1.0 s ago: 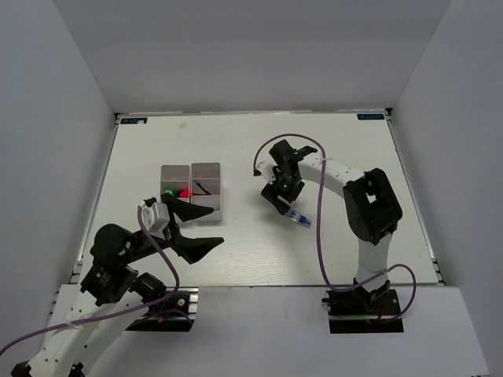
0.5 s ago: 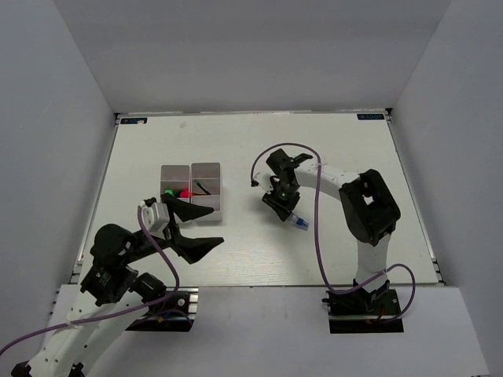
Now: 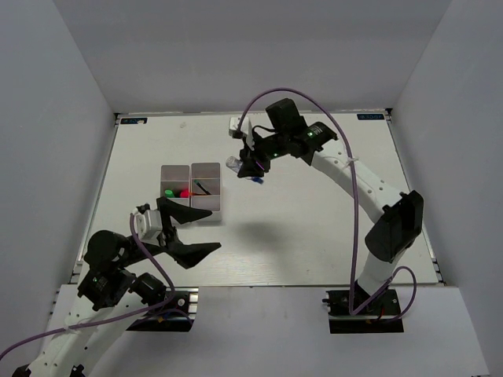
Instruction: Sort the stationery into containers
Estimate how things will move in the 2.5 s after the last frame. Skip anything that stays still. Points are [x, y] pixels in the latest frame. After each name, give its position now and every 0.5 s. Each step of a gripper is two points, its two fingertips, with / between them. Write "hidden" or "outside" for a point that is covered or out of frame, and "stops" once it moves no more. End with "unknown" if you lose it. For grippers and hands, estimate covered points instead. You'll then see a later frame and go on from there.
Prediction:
small clear bottle with blue cap: [244, 170] [206, 197] [200, 200] [204, 204] stops
robot's left gripper: [212, 211]/[221, 241] [213, 212]/[221, 243] [213, 212]/[221, 243] [213, 212]/[221, 243] [212, 211]/[221, 241] [211, 184]/[228, 205]
robot's right gripper: [237, 176]/[238, 167] [197, 198]/[195, 191] [194, 205]/[190, 198] [198, 209]/[191, 197] [203, 205]/[197, 186] [264, 191]/[281, 172]

